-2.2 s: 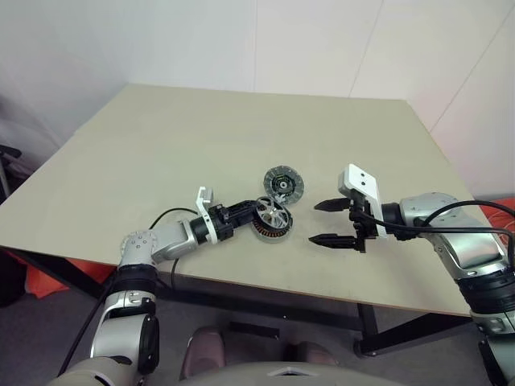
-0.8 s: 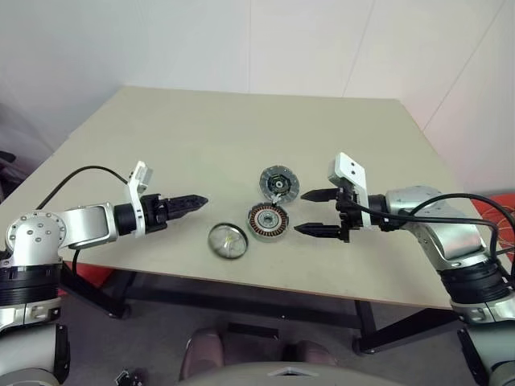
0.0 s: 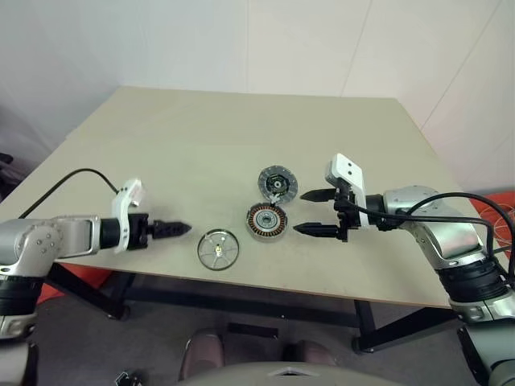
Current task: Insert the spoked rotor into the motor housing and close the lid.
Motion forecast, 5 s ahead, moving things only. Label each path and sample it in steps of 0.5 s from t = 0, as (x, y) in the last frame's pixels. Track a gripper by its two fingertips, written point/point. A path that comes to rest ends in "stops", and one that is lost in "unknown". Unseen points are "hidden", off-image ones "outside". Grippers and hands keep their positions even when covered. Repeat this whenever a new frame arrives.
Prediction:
spoked metal rotor: (218, 249) (218, 249) (216, 249) (218, 248) (222, 248) (220, 238) (218, 226) (238, 217) (256, 211) (259, 207) (251, 208)
left gripper: (192, 228)/(187, 228) (191, 252)/(177, 241) (204, 233)/(199, 241) (208, 236)/(200, 255) (217, 240)/(209, 255) (211, 237)/(207, 241) (210, 224)/(206, 225) (229, 216)/(226, 213) (246, 210)/(244, 203) (251, 205)/(248, 200) (243, 207)/(240, 203)
right gripper: (293, 228)/(299, 197) (297, 232)/(303, 202) (299, 235)/(305, 204) (299, 234)/(305, 203) (299, 234)/(305, 203) (297, 229)/(304, 201) (291, 220)/(299, 198) (281, 217)/(292, 199) (272, 214)/(284, 199) (271, 206)/(277, 202) (259, 203)/(267, 199)

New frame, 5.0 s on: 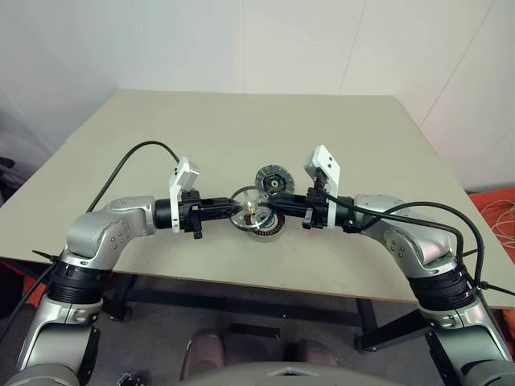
spoked metal rotor: (251, 208) (257, 210) (258, 216) (257, 218) (263, 223) (266, 207) (298, 193) (309, 190) (313, 191) (308, 191) (308, 191)
left gripper: (243, 207)/(240, 203) (250, 208)/(247, 202) (249, 219)/(247, 193) (247, 223)/(243, 187) (224, 205)/(215, 178) (192, 179)/(179, 164) (192, 186)/(178, 174) (194, 189)/(180, 178) (197, 190)/(181, 180) stops
right gripper: (259, 203)/(267, 199) (272, 211)/(276, 206) (273, 216)/(277, 209) (271, 217)/(274, 211) (269, 207)/(272, 202) (275, 191)/(278, 187) (310, 183)/(312, 179) (322, 186)/(324, 182) (331, 194)/(338, 187) (325, 196)/(340, 192) (314, 186)/(328, 199)

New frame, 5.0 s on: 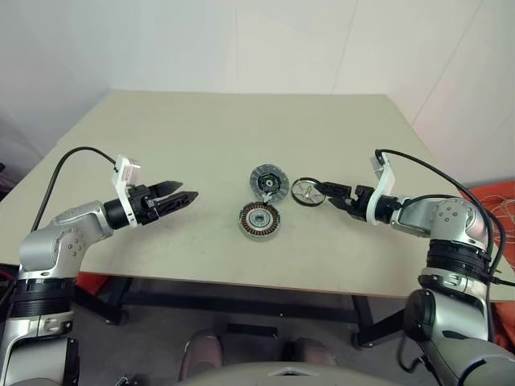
spoked metal rotor: (308, 191) (307, 191) (303, 189) (301, 184) (336, 162) (324, 158) (290, 180) (266, 184) stops
left gripper: (199, 193)/(183, 183) (199, 194)/(183, 184) (200, 194)/(184, 184) (202, 195)/(186, 186) (201, 194)/(184, 186) (200, 194)/(188, 187) (213, 203)/(203, 192) (260, 216)/(248, 197) (261, 202)/(245, 191) (245, 190)/(240, 194) (252, 193)/(247, 194)
right gripper: (314, 186)/(328, 199) (311, 186)/(321, 207) (307, 179)/(315, 202) (310, 187)/(313, 194) (347, 163)/(349, 167) (332, 146)/(335, 142) (294, 165)/(297, 161) (271, 169)/(274, 165) stops

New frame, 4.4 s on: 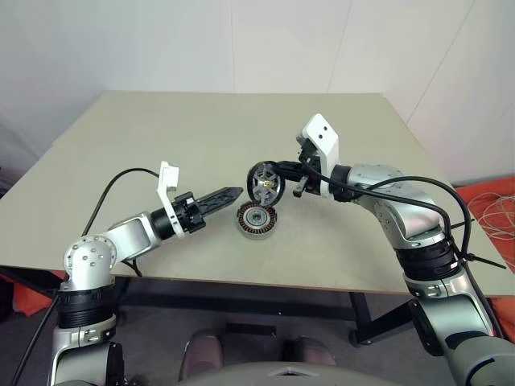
spoked metal rotor: (266, 184) (265, 184) (265, 184) (266, 186) (266, 187) (253, 192) (241, 210) (248, 208) (254, 204) (254, 209) (253, 214)
left gripper: (244, 189)/(239, 194) (250, 193)/(246, 194) (257, 196)/(253, 194) (259, 199)/(255, 195) (260, 201)/(256, 197) (241, 207)/(237, 199) (229, 214)/(227, 209) (236, 212)/(234, 206) (240, 206)/(237, 197) (227, 197)/(218, 183) (214, 188)/(198, 169)
right gripper: (271, 168)/(274, 165) (272, 168)/(275, 164) (272, 168)/(275, 164) (272, 176)/(282, 161) (273, 185)/(290, 158) (293, 198)/(303, 168) (303, 207)/(313, 179) (303, 207)/(313, 180) (301, 207)/(312, 180) (292, 204)/(304, 178) (283, 202)/(297, 177)

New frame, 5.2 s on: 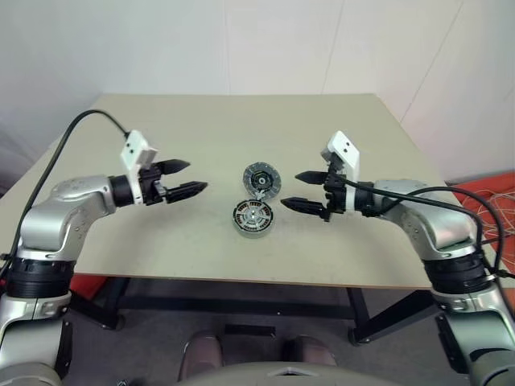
left gripper: (208, 184)/(191, 163) (196, 196)/(177, 179) (198, 208)/(181, 193) (203, 215)/(187, 200) (204, 219)/(188, 203) (204, 223)/(188, 207) stops
right gripper: (280, 201)/(295, 176) (259, 198)/(266, 190) (250, 207)/(254, 203) (258, 205)/(262, 202) (272, 202)/(280, 194) (282, 208)/(292, 191) (284, 230)/(280, 197) (284, 231)/(267, 201) (283, 229)/(265, 208) (276, 223)/(263, 213) (268, 219)/(264, 214)

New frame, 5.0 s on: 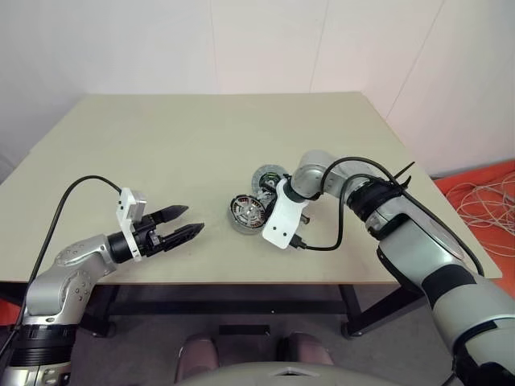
round grey motor lid: (271, 183) (286, 196) (284, 202) (280, 201) (280, 201) (279, 201) (278, 200) (267, 201) (256, 202) (247, 207) (245, 210)
left gripper: (205, 224)/(189, 207) (205, 221)/(189, 204) (206, 220)/(190, 203) (208, 219)/(191, 202) (209, 218)/(193, 201) stops
right gripper: (268, 219)/(264, 214) (260, 217)/(257, 211) (259, 221)/(244, 214) (235, 194)/(223, 173) (229, 158)/(235, 122) (319, 179)/(337, 161) (312, 200)/(319, 189) (286, 198)/(292, 190) (260, 195)/(264, 190) (244, 196)/(247, 192) (242, 194)/(247, 188)

